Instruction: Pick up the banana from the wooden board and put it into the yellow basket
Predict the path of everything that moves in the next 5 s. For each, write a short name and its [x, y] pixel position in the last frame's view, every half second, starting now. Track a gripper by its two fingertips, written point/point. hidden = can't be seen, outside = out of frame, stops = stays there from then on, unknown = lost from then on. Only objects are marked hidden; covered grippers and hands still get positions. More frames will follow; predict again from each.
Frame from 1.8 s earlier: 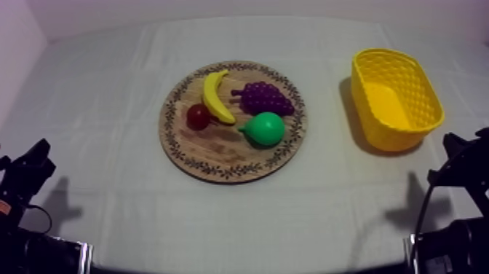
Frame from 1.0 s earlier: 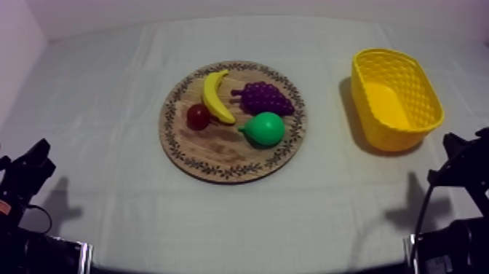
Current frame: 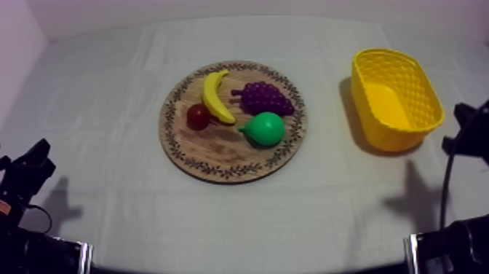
robot's right gripper: [456, 111]/[457, 110] [447, 19]/[448, 19] outside [284, 9]/[285, 9] [235, 35]/[236, 35] [215, 39]/[216, 39] [194, 46]/[232, 41] [186, 56]/[241, 47] [179, 68]/[231, 58] [186, 90]/[231, 79] [192, 89]/[236, 79]

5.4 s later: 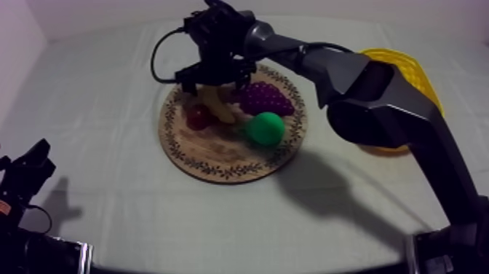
yellow toy banana: [215, 98] [215, 98] [218, 98] [219, 91] [259, 50] [309, 2] [342, 28] [374, 55] [399, 80] [397, 97] [392, 107]
robot's right gripper: [193, 95]/[236, 85] [199, 96]/[226, 88] [202, 98]/[220, 92] [202, 91]/[219, 86] [211, 50]/[231, 47] outside [386, 3]/[405, 6] [381, 52]/[400, 55] [383, 68]/[402, 72] [381, 86]/[400, 89] [372, 90]/[396, 93]

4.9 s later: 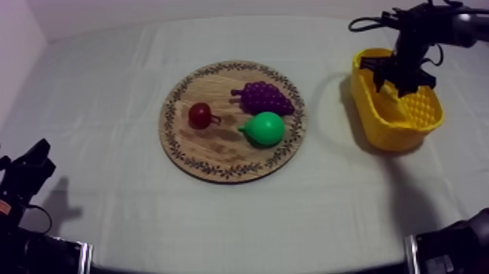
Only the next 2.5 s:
robot's right gripper: [372, 91]/[397, 94] [386, 77]/[395, 79] [401, 58]/[407, 60] [413, 78]/[414, 78] [421, 135]/[422, 135] [432, 144]/[432, 144]

